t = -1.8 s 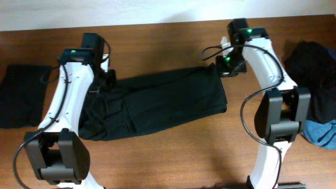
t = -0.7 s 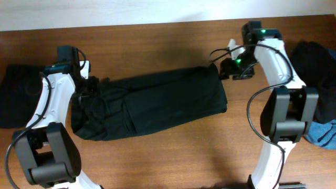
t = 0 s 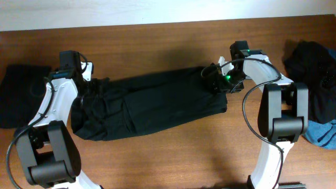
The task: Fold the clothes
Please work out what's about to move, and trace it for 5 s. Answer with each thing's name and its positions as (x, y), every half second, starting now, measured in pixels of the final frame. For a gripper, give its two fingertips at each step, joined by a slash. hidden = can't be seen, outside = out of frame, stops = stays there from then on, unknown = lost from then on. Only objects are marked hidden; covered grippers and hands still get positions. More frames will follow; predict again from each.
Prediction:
black pants: (150, 103) (150, 103) (147, 104) (143, 104) (139, 106) (139, 106) (139, 106) (139, 106) (146, 104) (164, 101) (184, 94)
robot's left gripper: (81, 91)/(100, 90) (81, 93)/(100, 92) (92, 93)/(93, 93) (80, 97)/(80, 97) (76, 102)/(78, 101) (63, 87)/(83, 83) (106, 82)/(124, 82) (78, 87)/(99, 81) (57, 93)/(77, 82) (54, 94)/(74, 83) (59, 90)/(78, 80)
robot's right gripper: (213, 91)/(223, 91) (212, 92)/(220, 92) (214, 92)/(216, 92) (212, 92)/(213, 92) (209, 92)/(210, 92) (205, 85)/(224, 84) (207, 78)/(226, 76) (203, 91)/(219, 89) (202, 91)/(213, 90) (212, 93)/(213, 93) (257, 73)/(257, 73)

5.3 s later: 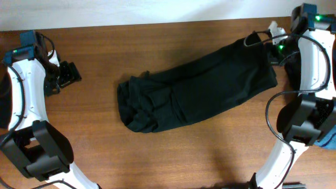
black pants: (198, 87) (175, 93) (151, 101) (151, 94) (152, 94) (153, 93) (164, 88) (175, 84) (190, 79) (193, 78) (193, 78)
robot's left gripper: (60, 89)/(80, 79) (60, 88)/(79, 78) (67, 86)/(79, 79) (132, 86)/(132, 86) (156, 91)/(156, 91) (156, 92)/(156, 92) (163, 88)/(163, 88) (125, 81)/(125, 81) (139, 93)/(139, 93) (138, 104)/(142, 104) (137, 110)/(146, 110)
robot's right gripper: (261, 62)/(261, 62) (208, 61)/(208, 61) (178, 64)/(178, 63) (189, 51)/(189, 51) (190, 51)/(191, 51) (194, 51)/(194, 51) (195, 52)/(196, 52) (220, 45)/(221, 45) (242, 43)/(243, 43) stops

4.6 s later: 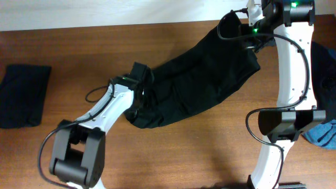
black pants: (193, 78) (193, 78) (194, 78) (195, 78) (195, 79) (193, 85) (193, 88) stops
robot's left gripper: (138, 107)/(142, 107) (134, 109)/(151, 109) (139, 108)/(152, 109) (145, 117)/(145, 117) (146, 120)/(146, 120) (159, 144)/(159, 144) (164, 146)/(169, 147) (152, 120)/(158, 120) (153, 119)/(153, 119) (144, 137)/(144, 137) (148, 105)/(148, 105)

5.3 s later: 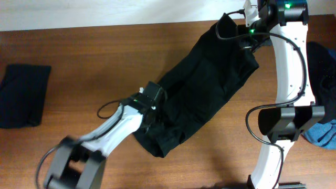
black pants: (194, 89) (194, 85) (191, 80) (187, 79) (176, 86) (155, 94) (134, 102) (153, 88) (189, 79) (195, 78) (185, 81)
robot's left gripper: (153, 118)/(153, 118) (154, 117)/(154, 117) (141, 100)/(141, 100) (136, 76)/(142, 77) (119, 60)/(124, 59) (98, 65)/(102, 64) (94, 70)/(97, 69) (108, 72)/(111, 71) (134, 73)/(137, 72) (149, 87)/(149, 87) (151, 88)/(151, 88)
robot's right gripper: (240, 44)/(240, 44) (240, 41)/(240, 41) (240, 44)/(240, 44) (238, 46)/(239, 46) (212, 50)/(213, 50) (171, 63)/(172, 63) (152, 74)/(153, 74) (215, 47)/(216, 47) (257, 45)/(258, 45) (225, 48)/(225, 48) (196, 55)/(196, 55)

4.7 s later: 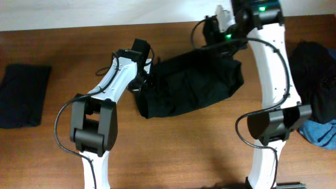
black pants: (190, 80) (182, 82) (176, 84) (175, 83) (173, 83) (173, 82) (173, 82) (174, 82) stops
robot's left gripper: (150, 89)/(150, 89) (152, 88)/(152, 88) (153, 86)/(153, 86) (149, 82)/(149, 82) (133, 68)/(133, 68) (130, 69)/(130, 69) (123, 61)/(123, 61) (160, 61)/(160, 61) (167, 77)/(167, 77) (162, 84)/(162, 84) (159, 85)/(159, 85)
robot's right gripper: (211, 50)/(211, 50) (193, 55)/(193, 55) (166, 61)/(166, 61) (163, 63)/(163, 63) (160, 70)/(160, 69) (143, 83)/(160, 77) (146, 74)/(167, 68) (196, 58)/(196, 58) (224, 57)/(224, 57) (211, 59)/(211, 59) (194, 74)/(194, 74)

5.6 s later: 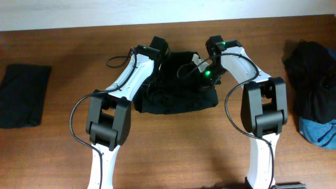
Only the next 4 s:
black pants: (176, 85) (179, 84) (181, 84) (183, 84) (184, 85) (186, 85) stops
robot's left gripper: (152, 83)/(152, 83) (146, 79)/(146, 79) (137, 51)/(137, 51) (152, 61)/(152, 61) (152, 72)/(152, 72) (140, 74)/(140, 74) (138, 56)/(138, 56) (156, 67)/(156, 67) (169, 78)/(169, 78)
robot's right gripper: (195, 90)/(195, 90) (200, 91)/(201, 91) (207, 62)/(207, 62) (197, 57)/(197, 57) (198, 70)/(198, 70) (209, 70)/(213, 70) (211, 60)/(220, 58) (219, 65)/(219, 65) (216, 82)/(216, 82)

